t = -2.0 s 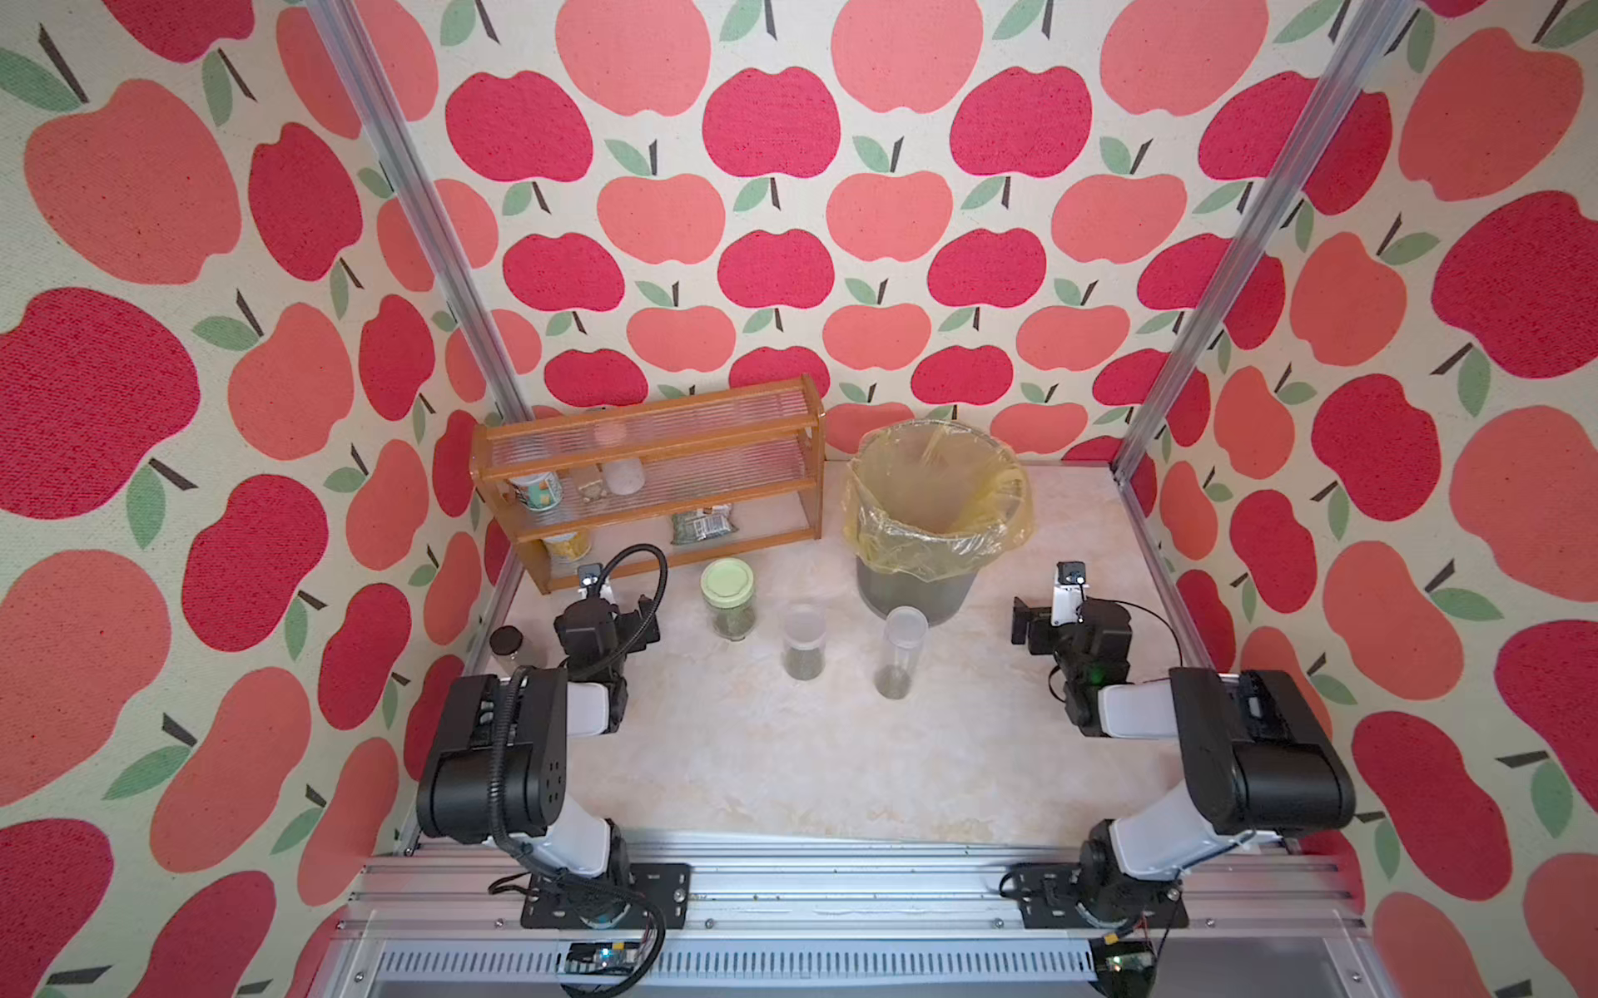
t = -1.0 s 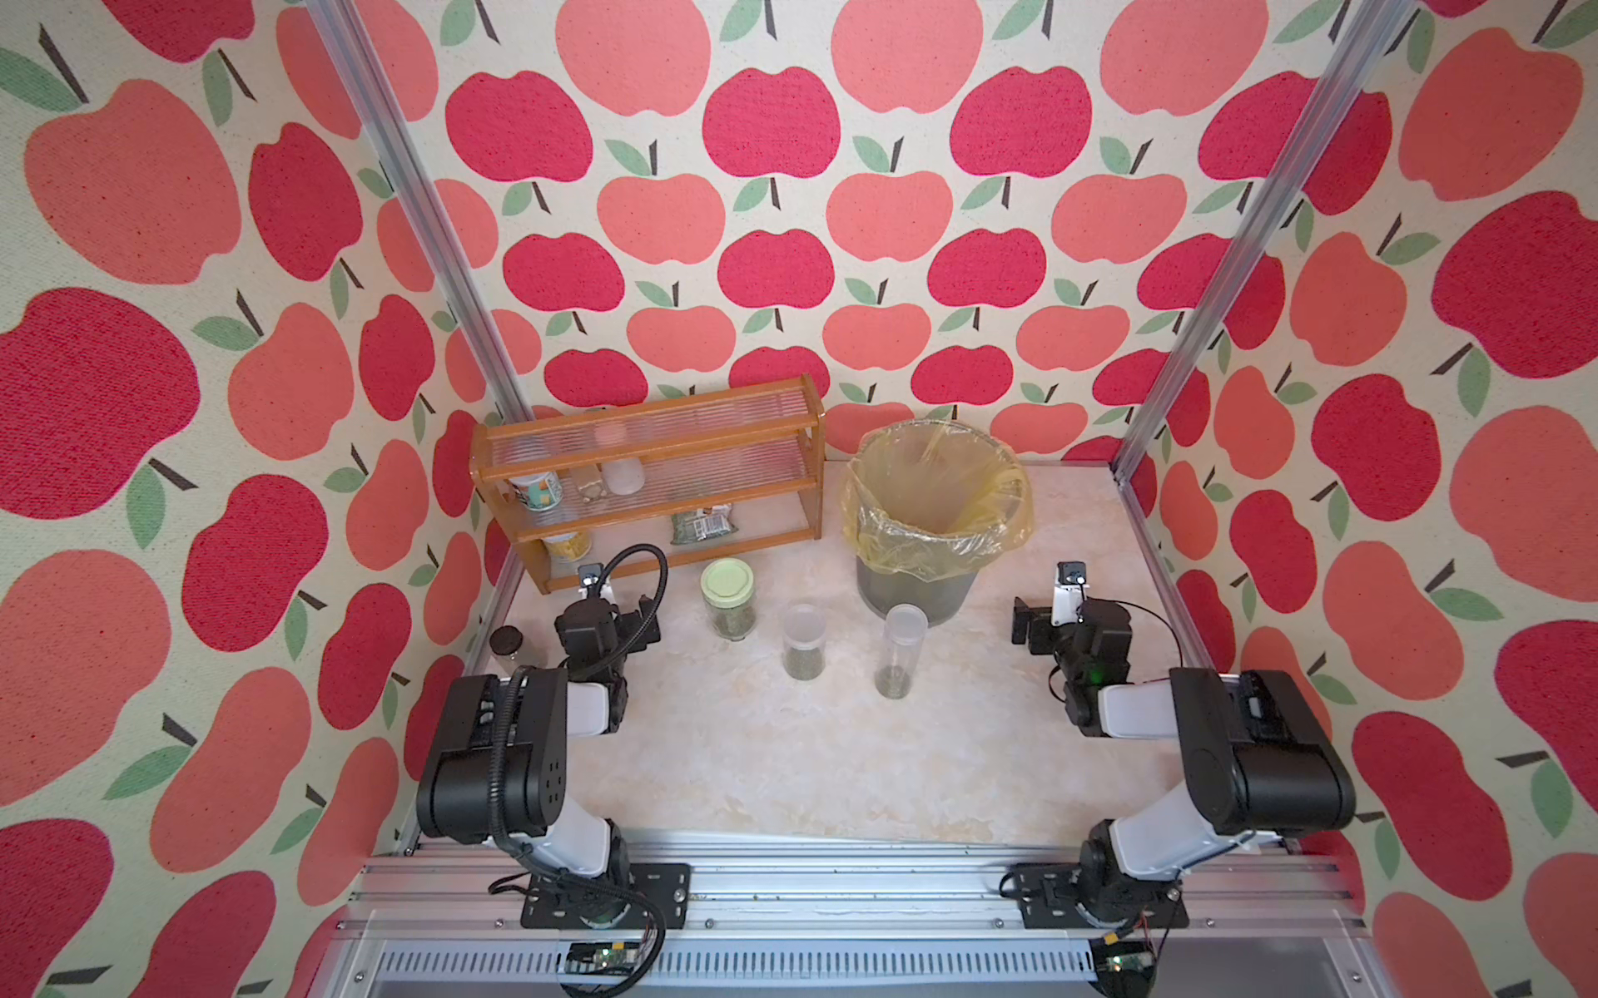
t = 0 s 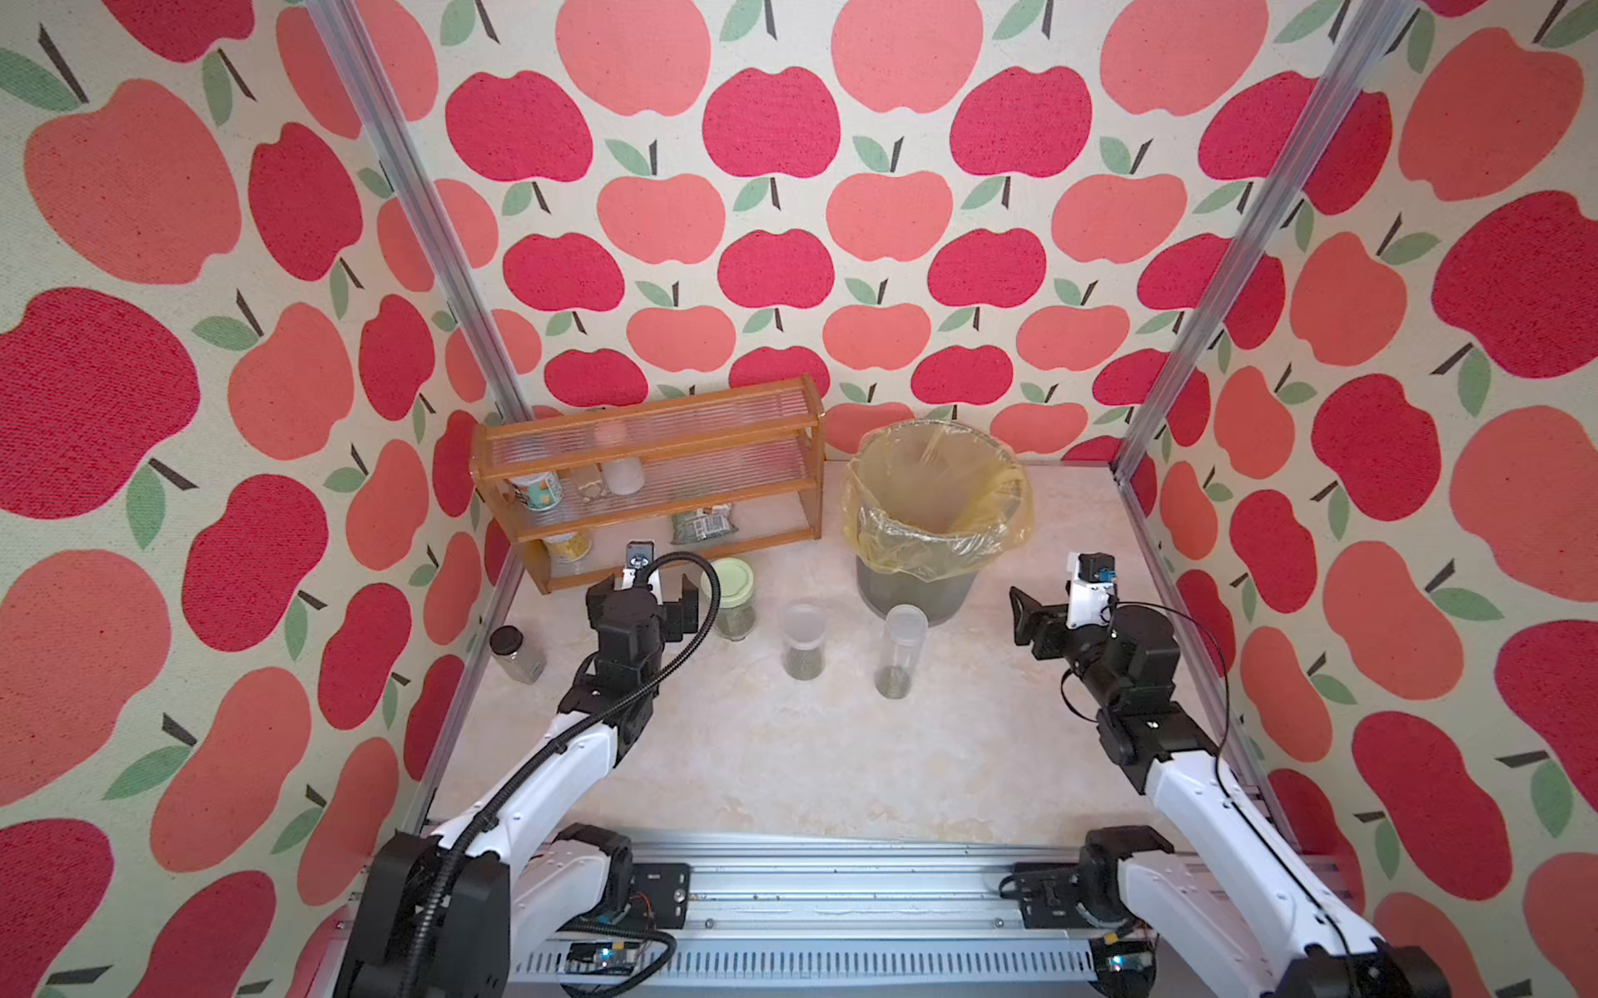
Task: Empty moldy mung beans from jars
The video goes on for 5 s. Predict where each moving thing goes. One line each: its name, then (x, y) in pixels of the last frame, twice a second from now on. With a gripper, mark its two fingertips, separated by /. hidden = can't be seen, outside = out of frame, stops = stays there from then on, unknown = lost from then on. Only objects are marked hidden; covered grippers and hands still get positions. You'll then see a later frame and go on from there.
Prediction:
tall clear jar with mung beans: (899, 654) (899, 654) (899, 654) (899, 654) (901, 650) (901, 642) (903, 606) (913, 526) (919, 489) stops
translucent jar lid: (906, 624) (906, 624) (906, 624) (906, 624) (908, 620) (914, 609) (931, 572) (952, 488) (969, 447) stops
robot's left gripper: (615, 579)/(682, 580) (662, 586)/(731, 599) (661, 592)/(731, 603) (669, 594)/(737, 607) (668, 595)/(736, 608) (676, 597)/(743, 612) (705, 582)/(769, 610) (744, 520)/(806, 559) (837, 502)/(881, 556) (877, 494)/(909, 542) (887, 495)/(912, 534)
robot's right gripper: (1012, 591)/(1066, 586) (943, 636)/(986, 608) (888, 643)/(933, 613) (884, 629)/(930, 607) (881, 632)/(924, 612) (888, 627)/(920, 613) (900, 588)/(928, 569) (921, 499)/(948, 486) (946, 456)/(960, 454) stops

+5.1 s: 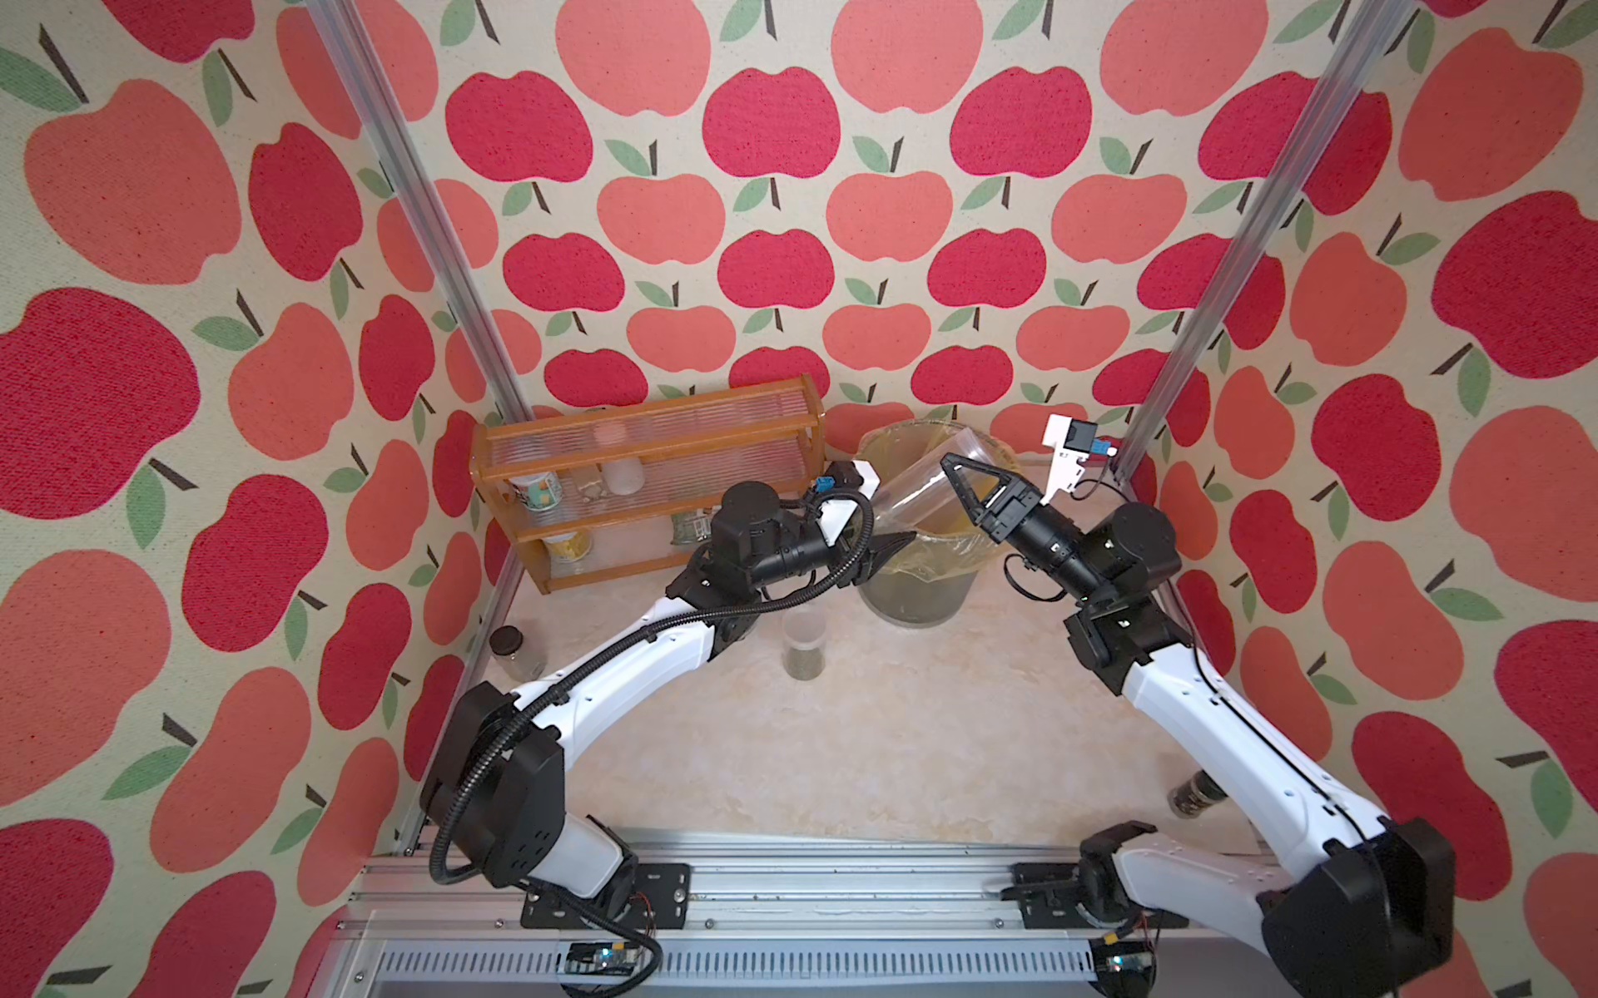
tall clear jar with mung beans: (921, 487) (921, 489) (918, 494) (910, 495) (883, 503) (871, 515) (871, 516) (869, 512) (864, 501) stops
translucent jar lid: (966, 452) (964, 454) (961, 459) (953, 458) (925, 468) (916, 479) (919, 479) (918, 474) stops
robot's left gripper: (888, 495)/(913, 534) (890, 505)/(910, 538) (887, 507)/(908, 539) (880, 505)/(902, 537) (848, 519)/(872, 550) stops
robot's right gripper: (945, 458)/(953, 461) (944, 464)/(952, 469) (939, 472)/(948, 479) (938, 477)/(951, 484) (944, 484)/(963, 489) (919, 475)/(941, 484) (916, 463)/(932, 472) (912, 462)/(924, 469) (916, 449)/(924, 451) (921, 451)/(929, 448) (950, 451)/(969, 455)

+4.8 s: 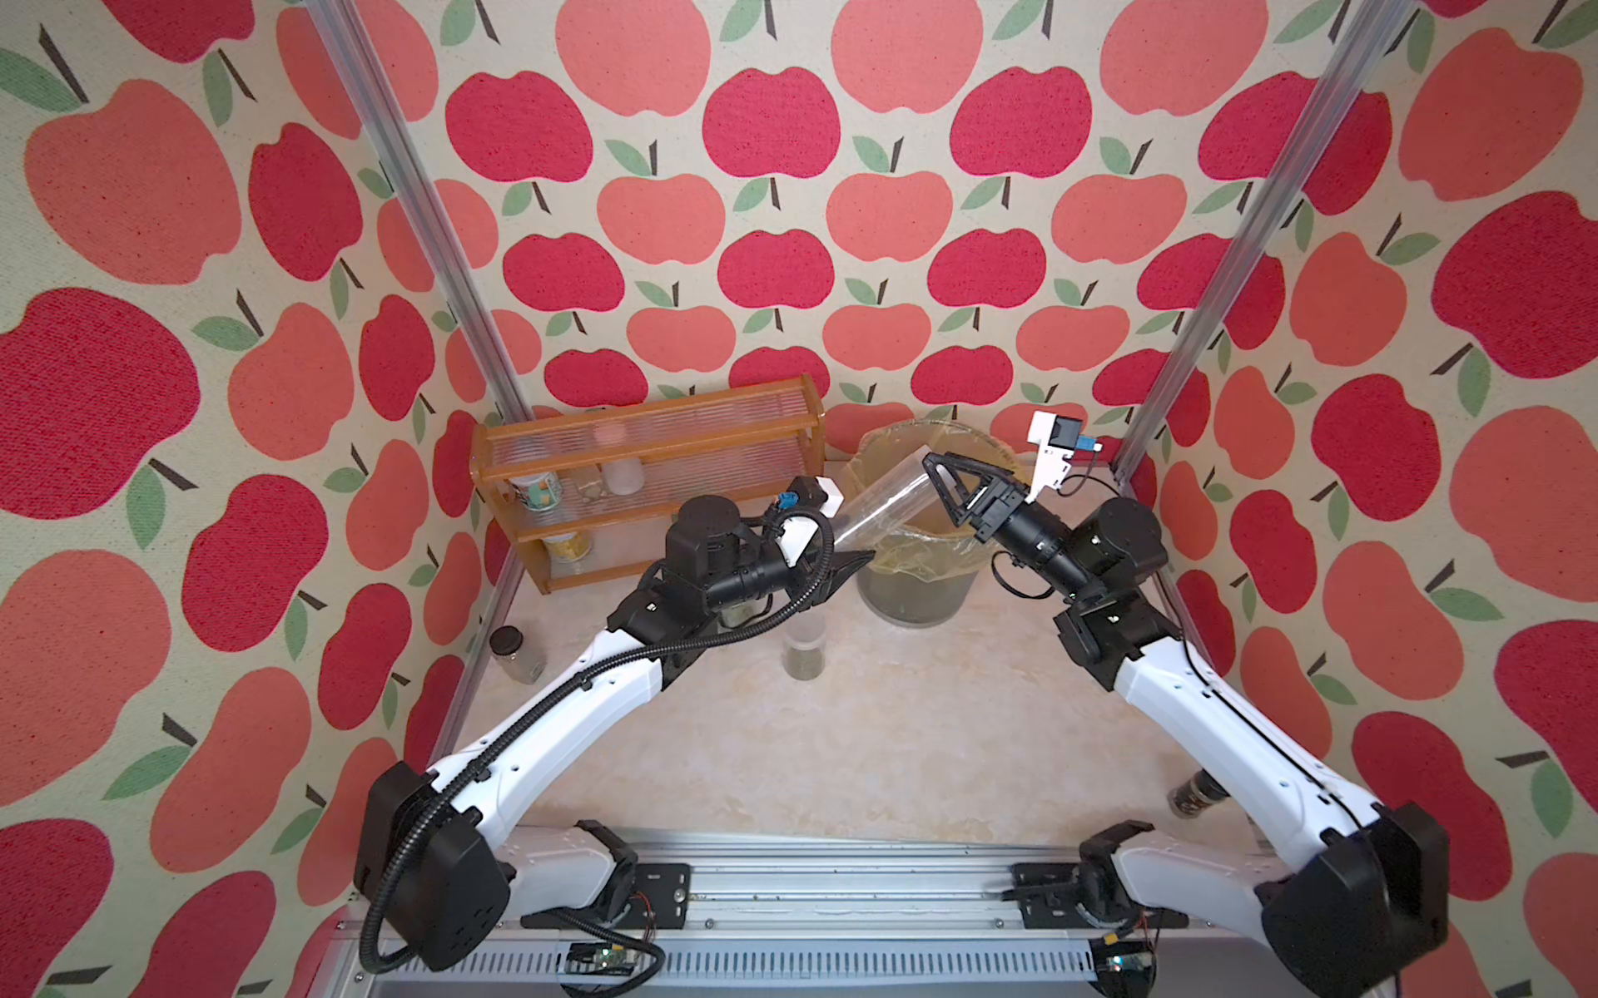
tall clear jar with mung beans: (879, 504) (871, 497) (873, 501) (876, 505) (880, 495) (869, 496) (854, 483) (864, 487) (880, 498) (890, 504) (891, 505)
translucent jar lid: (929, 467) (916, 459) (918, 464) (921, 469) (927, 458) (919, 456) (902, 439) (914, 445) (933, 458) (944, 468) (943, 469)
robot's left gripper: (848, 520)/(871, 553) (831, 505)/(859, 539) (836, 510)/(863, 544) (837, 513)/(864, 547) (836, 505)/(864, 537) (836, 518)/(859, 543) (820, 498)/(847, 526) (850, 508)/(876, 544) stops
robot's right gripper: (928, 457)/(944, 457) (942, 456)/(965, 467) (928, 454)/(945, 469) (920, 455)/(931, 466) (921, 442)/(929, 452) (916, 443)/(921, 446) (919, 444)/(928, 449) (935, 442)/(956, 456) (948, 467)/(968, 486) (946, 456)/(958, 475) (941, 450)/(946, 465)

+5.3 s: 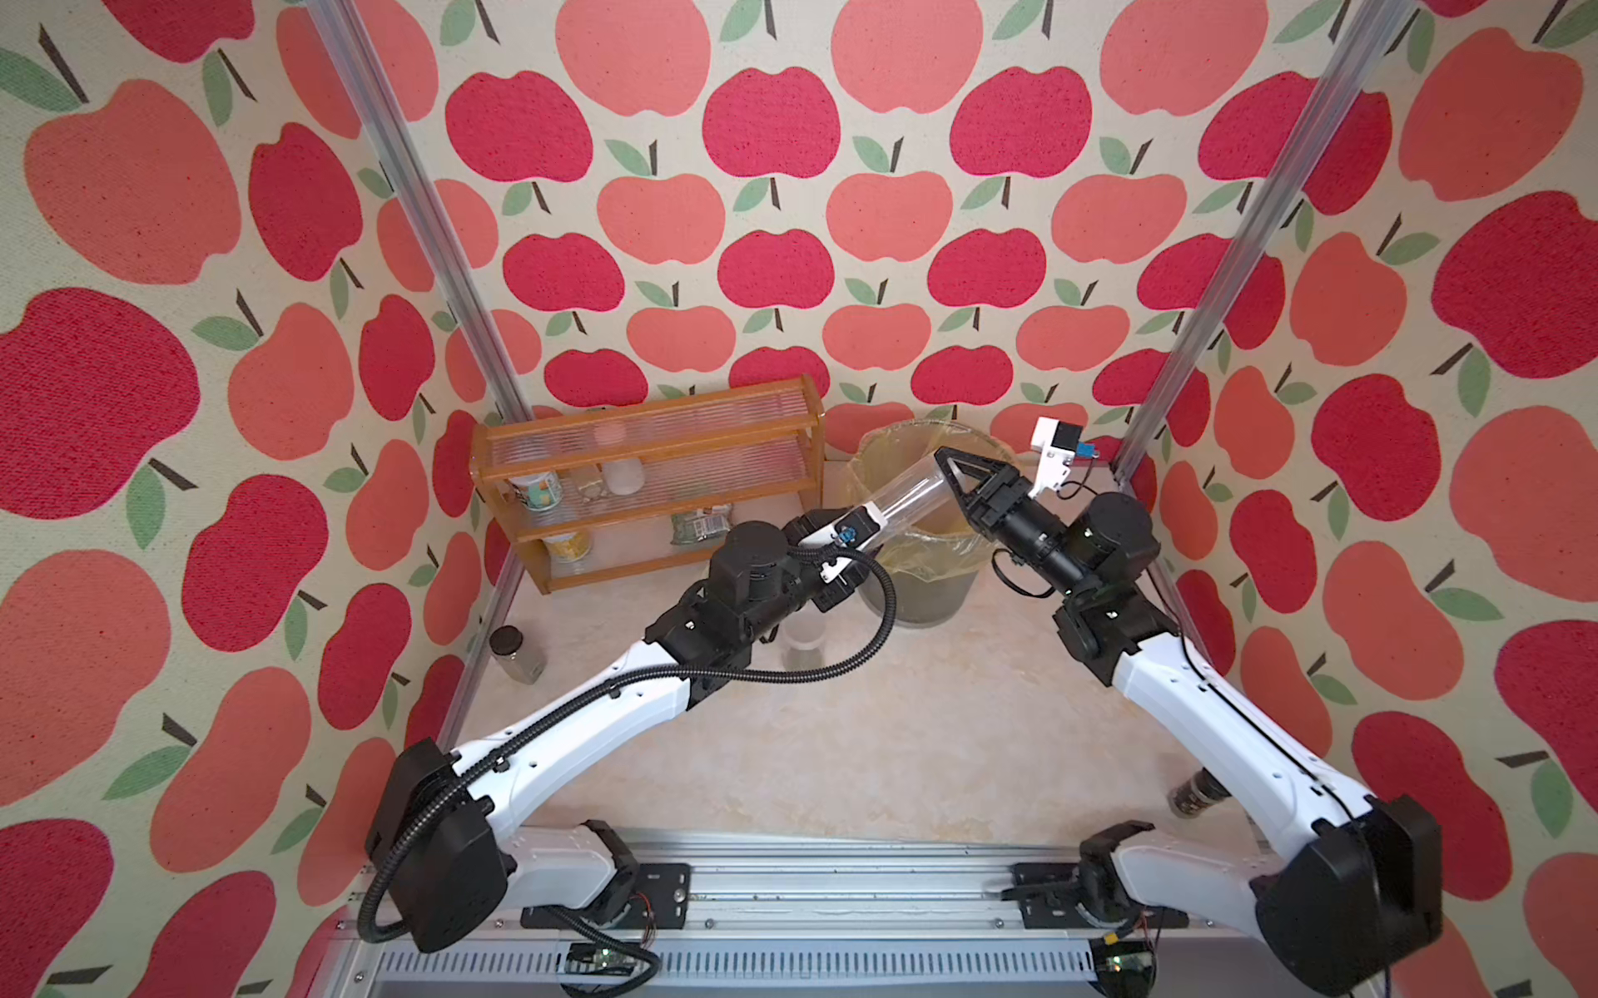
robot's right gripper: (940, 451)/(945, 464) (927, 448)/(927, 454) (925, 447)/(924, 450) (922, 451)/(922, 448) (921, 438)/(921, 438) (954, 424)/(959, 435) (954, 441)/(970, 462) (955, 453)/(972, 474) (954, 443)/(963, 462) (958, 443)/(962, 460) (958, 434)/(960, 449)

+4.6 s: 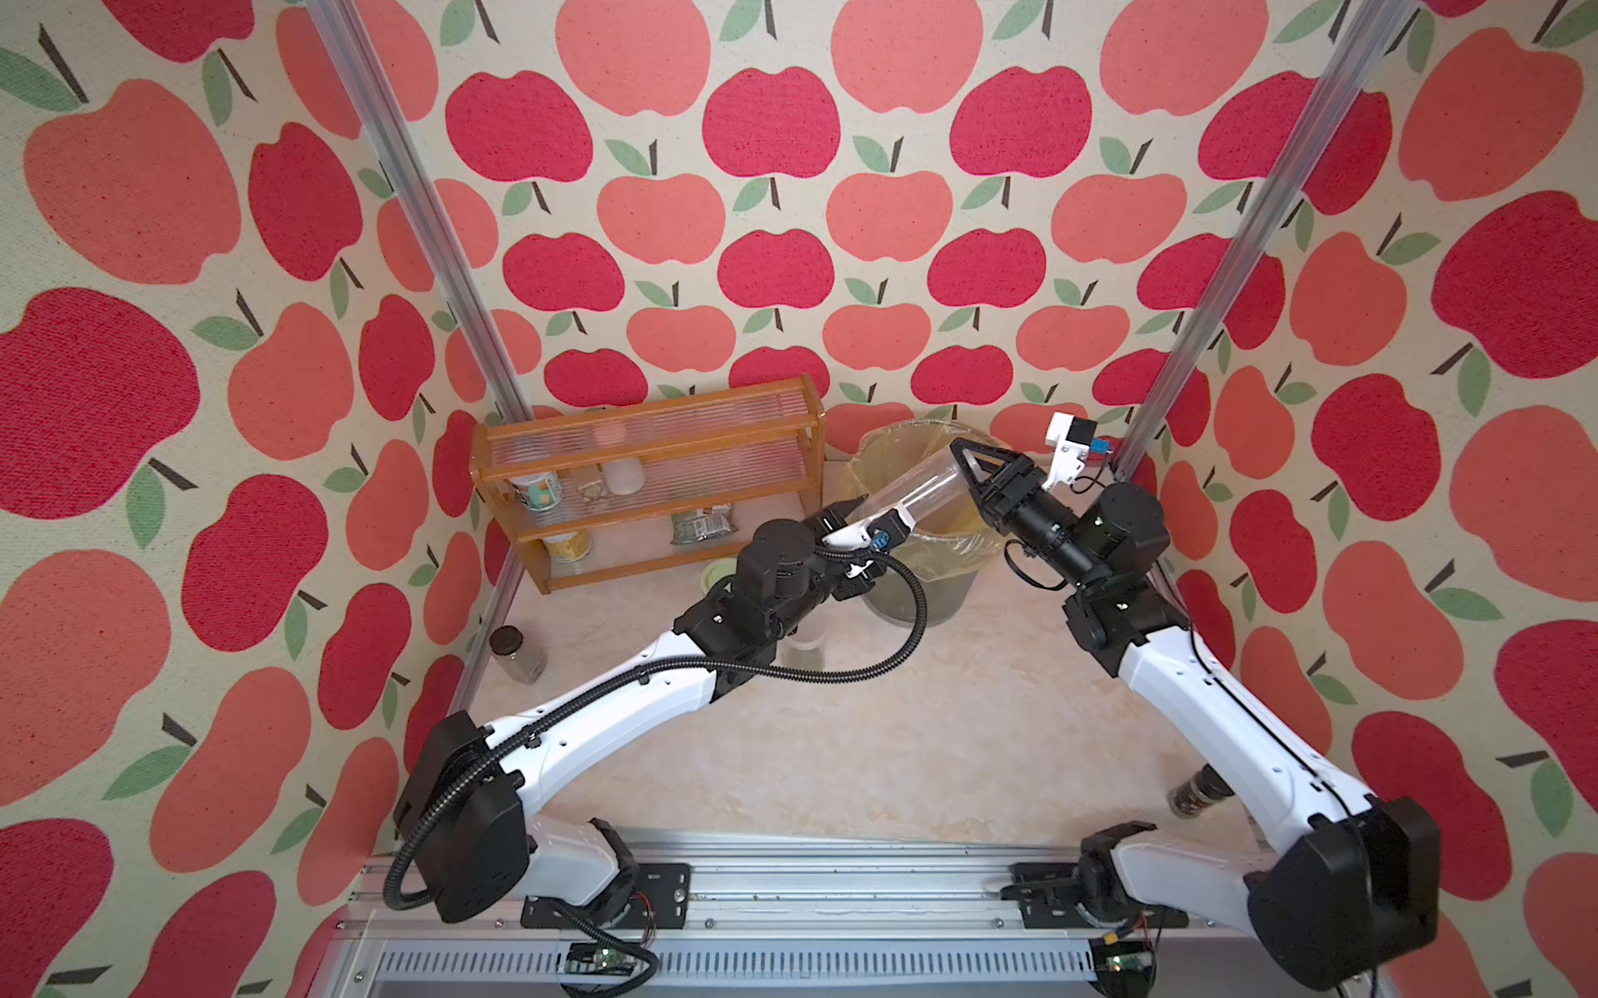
tall clear jar with mung beans: (909, 497) (905, 489) (889, 481) (885, 473) (872, 460) (886, 474) (897, 484) stops
translucent jar lid: (959, 459) (955, 451) (941, 441) (935, 430) (917, 415) (933, 433) (945, 447) stops
robot's left gripper: (866, 498)/(891, 533) (862, 495)/(890, 528) (851, 504)/(875, 530) (848, 496)/(875, 525) (832, 478)/(862, 507) (856, 488)/(883, 522) stops
robot's right gripper: (956, 442)/(960, 459) (955, 432)/(956, 445) (937, 430)/(937, 438) (934, 419)/(933, 427) (938, 417)/(936, 431) (941, 428)/(946, 446) stops

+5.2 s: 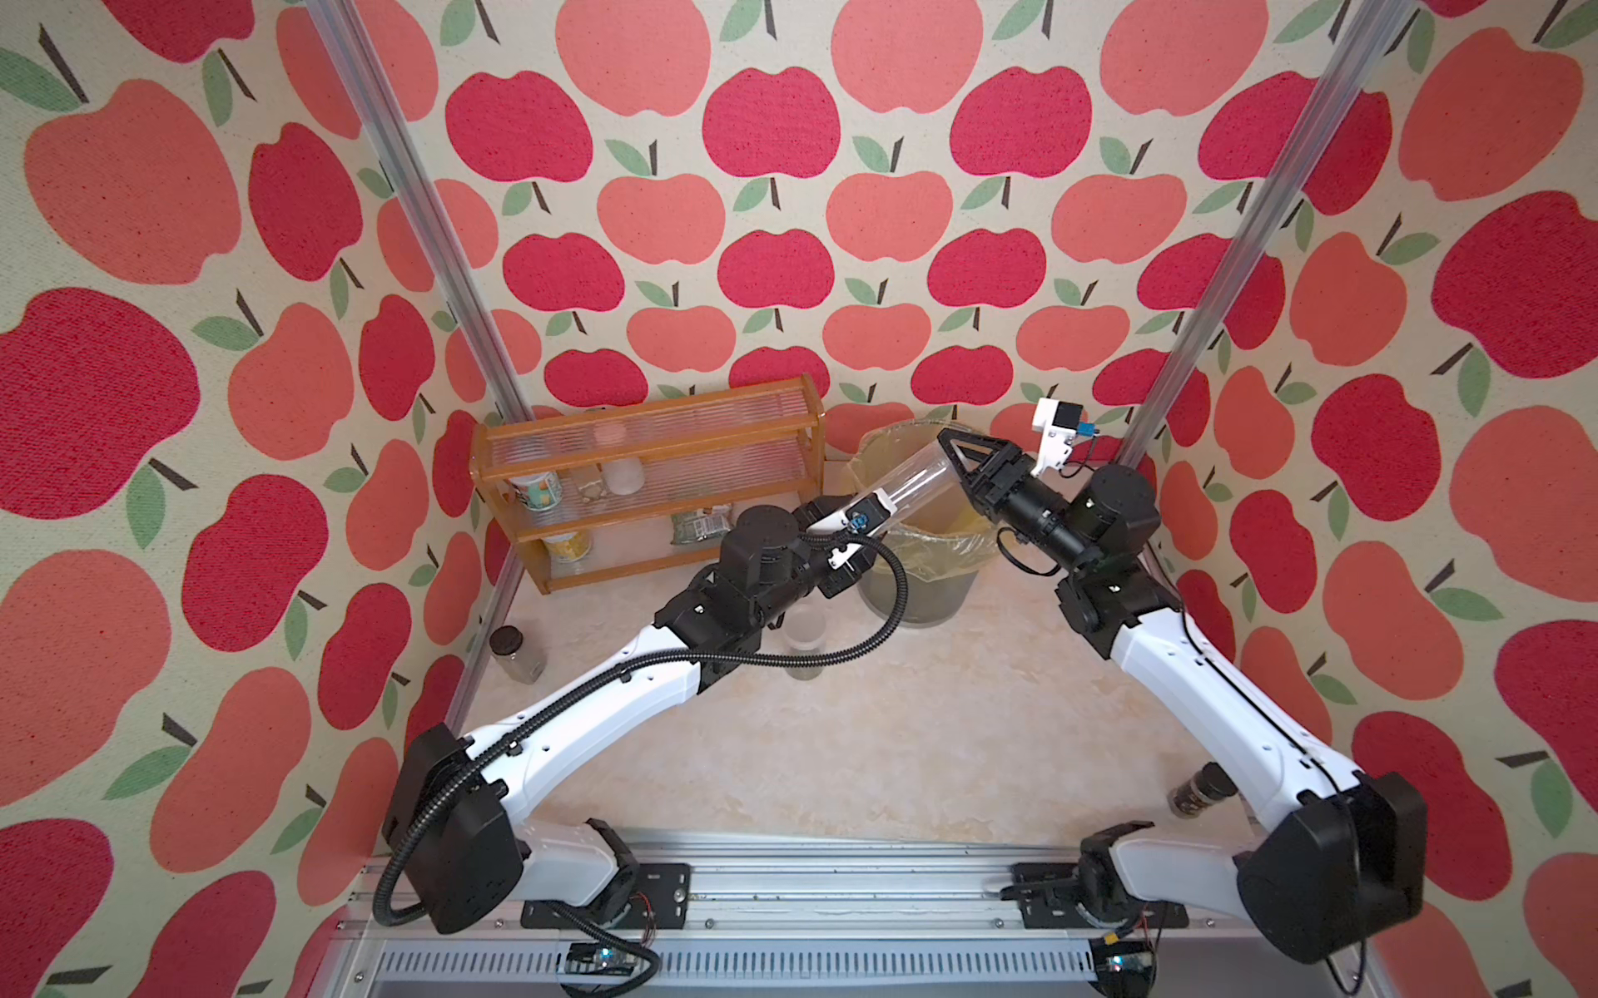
tall clear jar with mung beans: (896, 492) (896, 489) (884, 482) (851, 462) (814, 435) (810, 433) (823, 438) (833, 444) (841, 452) (846, 457) (862, 470)
translucent jar lid: (946, 452) (946, 449) (939, 442) (941, 437) (952, 426) (1006, 476) (1033, 579) (1034, 631) (1025, 627) (1016, 614) (1016, 614)
robot's left gripper: (857, 497)/(882, 532) (851, 493)/(878, 527) (845, 502)/(870, 529) (818, 486)/(843, 506) (779, 461)/(809, 475) (777, 463)/(808, 479) (791, 467)/(822, 486) (802, 471)/(833, 492) (805, 475)/(836, 497) (809, 481)/(840, 503) (826, 488)/(854, 512)
robot's right gripper: (943, 433)/(948, 449) (943, 429)/(947, 444) (935, 425)/(936, 434) (936, 419)/(935, 421) (945, 408)/(943, 409) (1003, 457)/(1018, 459) (1031, 570)/(1064, 577) (1044, 623)/(1077, 640) (1036, 619)/(1069, 640) (1025, 604)/(1071, 633) (1051, 562)/(1099, 591)

